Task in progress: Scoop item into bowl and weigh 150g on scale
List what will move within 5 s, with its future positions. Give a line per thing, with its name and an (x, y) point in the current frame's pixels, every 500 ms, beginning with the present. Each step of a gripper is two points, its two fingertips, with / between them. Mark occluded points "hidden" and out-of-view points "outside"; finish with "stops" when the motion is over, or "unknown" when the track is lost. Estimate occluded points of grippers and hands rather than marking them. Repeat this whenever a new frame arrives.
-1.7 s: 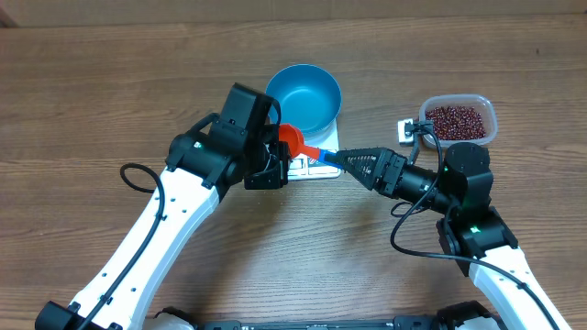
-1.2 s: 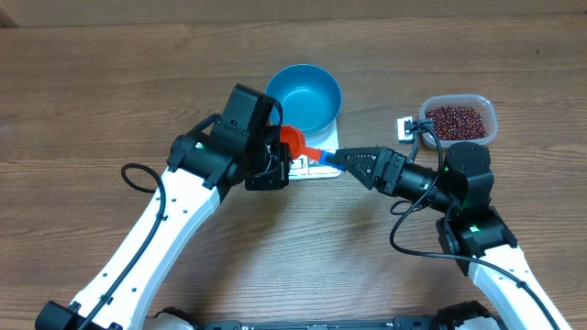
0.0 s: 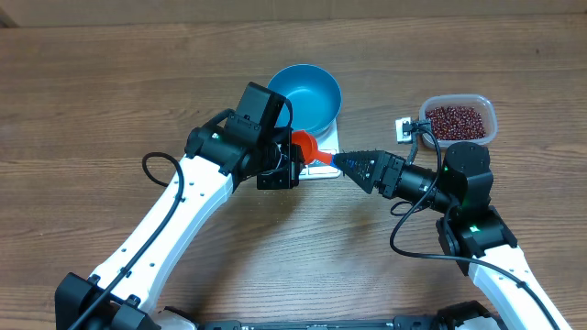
orange scoop with blue handle: (319, 155) (317, 156) (314, 155) (311, 151) (312, 149) (322, 147) (330, 142) (332, 124) (336, 112) (342, 109) (348, 108)
robot's left gripper: (303, 165)/(303, 165) (302, 168)/(302, 167) (298, 165)/(298, 164) (296, 153)/(296, 153) (294, 159)/(293, 158) (301, 153)/(301, 152) (312, 148)/(312, 148) (314, 127)/(314, 127) (317, 117)/(317, 117) (330, 112)/(330, 112) (335, 113)/(335, 113)
robot's right gripper: (340, 155)/(354, 155) (340, 154)/(354, 154) (340, 154)/(355, 153) (340, 153)/(355, 153) (342, 152)/(359, 154) (336, 151)/(354, 152) (336, 149)/(353, 149) (340, 135)/(358, 135) (350, 119)/(367, 118) (355, 112)/(371, 110) (360, 107)/(375, 106)

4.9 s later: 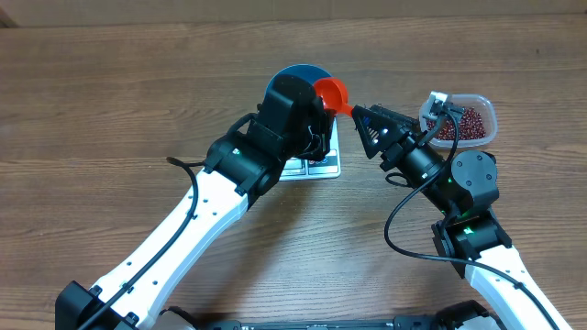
orange scoop with blue handle: (347, 107) (354, 111) (356, 111) (356, 111) (354, 112) (355, 116) (363, 117) (380, 120) (392, 128) (400, 129) (401, 129)
robot's left gripper: (332, 112)/(332, 112) (340, 115)/(340, 115) (342, 115)/(342, 115) (342, 115)/(342, 115) (343, 123)/(343, 108) (344, 129)/(344, 104) (339, 141)/(341, 110) (315, 165)/(335, 120) (297, 156)/(338, 132) (289, 152)/(310, 147) (297, 149)/(298, 149)
robot's right gripper: (359, 107)/(375, 105) (359, 108)/(372, 106) (362, 109)/(368, 108) (365, 110)/(366, 110) (364, 110)/(364, 110) (364, 114)/(364, 114) (374, 115)/(374, 115) (392, 116)/(392, 116) (404, 127)/(404, 127) (410, 127)/(410, 127) (410, 127)/(410, 127)

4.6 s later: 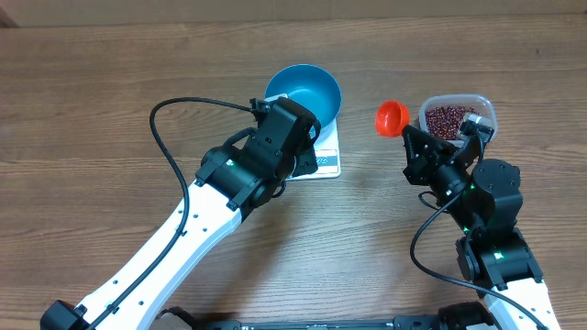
orange scoop with blue handle: (401, 129) (401, 129) (402, 129) (402, 129) (403, 129) (413, 130) (415, 130) stops
robot's left gripper: (295, 151)/(303, 149) (297, 149)/(298, 149) (296, 150)/(297, 150) (305, 134)/(305, 134) (322, 138)/(323, 138) (324, 143)/(324, 143) (322, 147)/(323, 148) (319, 150)/(319, 150) (329, 155)/(329, 155) (326, 154)/(326, 154) (318, 160)/(318, 160)
robot's right gripper: (410, 127)/(410, 127) (410, 127)/(410, 127) (410, 127)/(410, 127) (410, 127)/(410, 127) (412, 128)/(412, 128) (421, 129)/(421, 129) stops

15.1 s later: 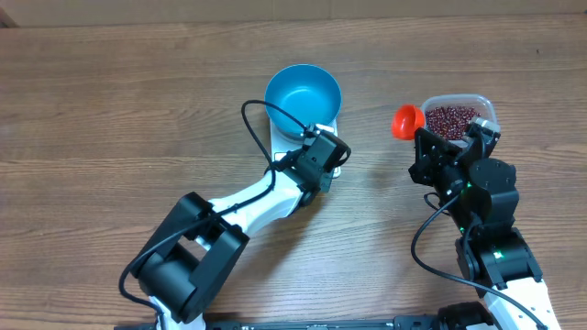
orange scoop with blue handle: (415, 132) (415, 132) (415, 132) (415, 132) (415, 132) (415, 132) (415, 132) (414, 133) (412, 134) (409, 136) (424, 122)
robot's left gripper: (310, 164)/(310, 164) (305, 162)/(306, 162) (266, 156)/(312, 170) (242, 167)/(292, 182) (238, 169)/(289, 184) (240, 170)/(290, 185) (240, 170)/(290, 185) (244, 163)/(294, 177) stops
robot's right gripper: (422, 130)/(422, 130) (422, 130)/(422, 130) (422, 130)/(422, 130) (422, 131)/(422, 131) (422, 131)/(422, 131) (422, 131)/(422, 131) (422, 131)/(422, 131) (422, 131)/(422, 131) (422, 131)/(422, 131) (415, 133)/(415, 133) (410, 128)/(410, 128)

